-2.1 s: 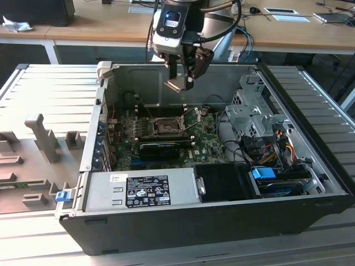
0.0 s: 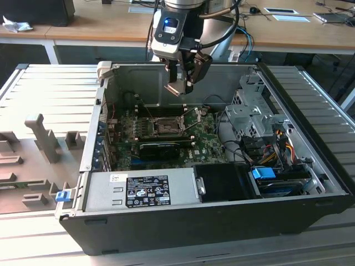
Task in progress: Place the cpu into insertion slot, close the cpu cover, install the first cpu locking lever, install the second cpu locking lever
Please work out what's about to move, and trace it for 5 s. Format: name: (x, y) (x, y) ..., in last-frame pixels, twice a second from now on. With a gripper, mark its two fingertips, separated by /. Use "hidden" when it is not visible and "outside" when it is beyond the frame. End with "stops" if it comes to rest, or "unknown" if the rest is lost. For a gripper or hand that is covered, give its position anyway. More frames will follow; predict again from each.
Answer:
silver CPU chip: (178, 88) (178, 88) (178, 88) (178, 89) (178, 90) (178, 91) (178, 93) (177, 95) (177, 97) (176, 98) (176, 100)
gripper: (187, 101)/(174, 92) (187, 102)/(174, 92) (187, 102)/(174, 92) (187, 102)/(174, 93) (187, 103)/(174, 93) (187, 105)/(175, 94) (187, 107)/(176, 96) (186, 109)/(176, 98) (185, 112)/(175, 100) (184, 113)/(176, 101) (184, 115)/(177, 103)

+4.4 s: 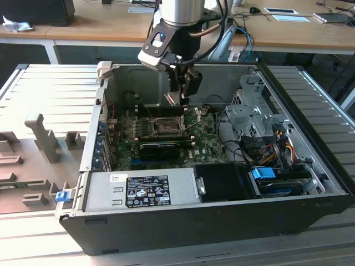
silver CPU chip: (176, 98) (176, 99) (176, 101) (177, 103) (177, 105) (177, 107) (176, 109) (176, 112) (175, 113) (174, 115) (174, 116)
gripper: (184, 113)/(176, 101) (184, 114)/(177, 102) (183, 116)/(178, 103) (183, 117)/(179, 105) (182, 120)/(180, 107) (182, 122)/(179, 109) (182, 124)/(178, 112) (181, 127)/(178, 115) (180, 128)/(177, 116) stops

